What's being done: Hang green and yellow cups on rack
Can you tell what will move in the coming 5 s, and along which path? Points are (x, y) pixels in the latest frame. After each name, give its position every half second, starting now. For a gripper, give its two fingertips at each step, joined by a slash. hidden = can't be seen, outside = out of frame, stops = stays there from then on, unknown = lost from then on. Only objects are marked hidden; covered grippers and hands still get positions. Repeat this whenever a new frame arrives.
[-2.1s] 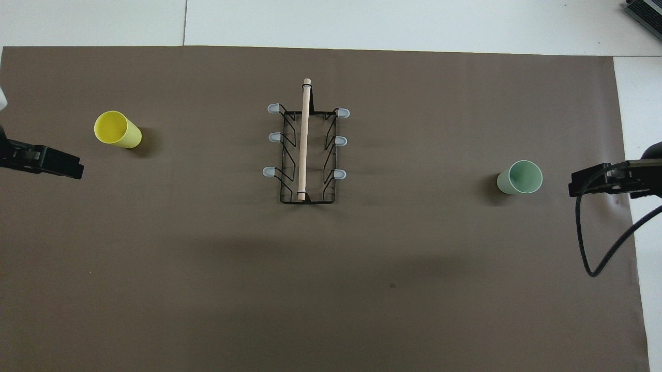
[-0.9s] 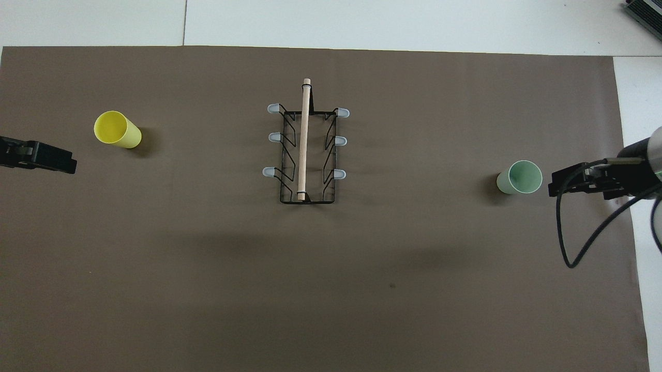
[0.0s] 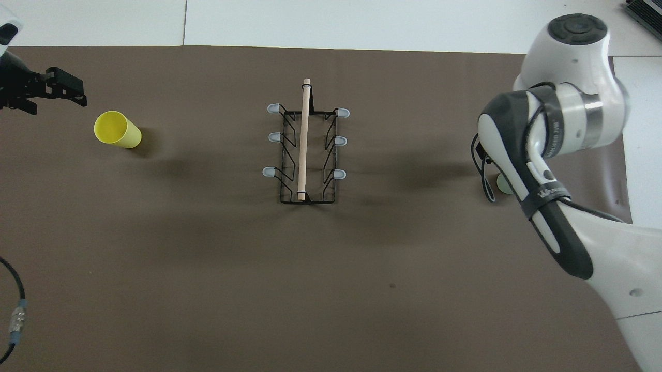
yellow cup: (118, 129) (118, 129) (118, 129) (118, 129) (118, 129) (118, 129) (121, 131) (140, 141) (129, 142) (133, 149) (192, 155)
green cup: (519, 178) (519, 178) (519, 178) (519, 178) (519, 178) (521, 174) (519, 168) hidden hidden (444, 165) (410, 157)
robot's left gripper: (81, 100)/(34, 108) (90, 86)/(57, 111) (79, 84)/(73, 119) (96, 103)/(98, 136) (100, 114)/(105, 147) (112, 120)/(120, 152) (118, 121)/(127, 153) (144, 126)/(148, 156) (129, 124)/(129, 151) (128, 130)/(116, 157) (189, 133)/(171, 157)
robot's right gripper: (527, 147)/(489, 160) (502, 148)/(485, 181) (498, 159)/(499, 194) (505, 162)/(508, 198) (510, 161)/(516, 196) (514, 163)/(518, 188) (512, 157)/(512, 183) (513, 161)/(501, 187) (495, 161)/(477, 185) (449, 153)/(431, 173) (419, 140)/(402, 158)

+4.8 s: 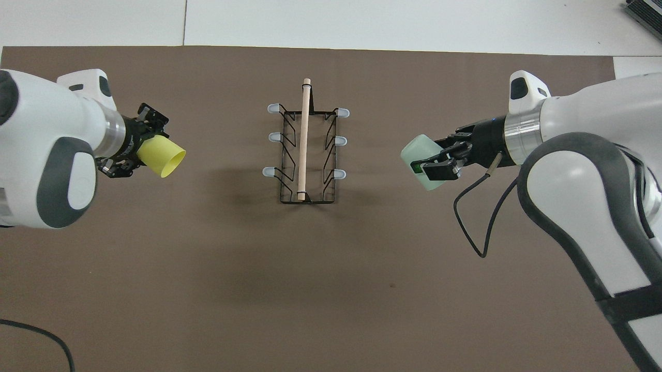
yellow cup: (160, 155) (225, 155) (241, 161) (252, 164) hidden (274, 174) stops
green cup: (425, 161) (393, 152) (374, 151) (358, 151) (349, 153) (341, 157) (337, 163) (337, 172) (334, 177) stops
robot's left gripper: (164, 135)/(147, 159) (221, 133)/(203, 157) (263, 145)/(241, 167) (263, 150)/(242, 172) (268, 145)/(238, 176) (246, 140)/(208, 164) (195, 132)/(153, 150) (155, 131)/(108, 147) (105, 134)/(56, 145) (71, 147)/(18, 146) (97, 167)/(43, 159)
robot's right gripper: (433, 148)/(416, 166) (402, 139)/(387, 156) (389, 133)/(375, 153) (364, 138)/(349, 156) (357, 138)/(341, 159) (352, 140)/(335, 162) (343, 147)/(327, 170) (343, 154)/(327, 176) (350, 151)/(328, 182) (376, 137)/(351, 171) (440, 125)/(420, 163)

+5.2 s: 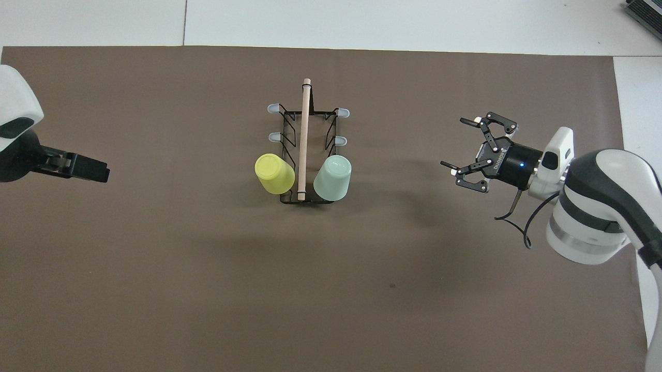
robot's left gripper: (102, 174)/(48, 165) (101, 180)/(47, 172) (91, 177)/(34, 170) (95, 180)/(39, 173) stops
robot's right gripper: (460, 124)/(443, 162) (517, 111)/(505, 151) (537, 104)/(524, 144) (524, 102)/(504, 140) (535, 122)/(499, 148) (576, 153)/(527, 162) (629, 182)/(574, 183) (634, 192)/(578, 191) (627, 194)/(571, 190) (633, 193)/(575, 190) unknown

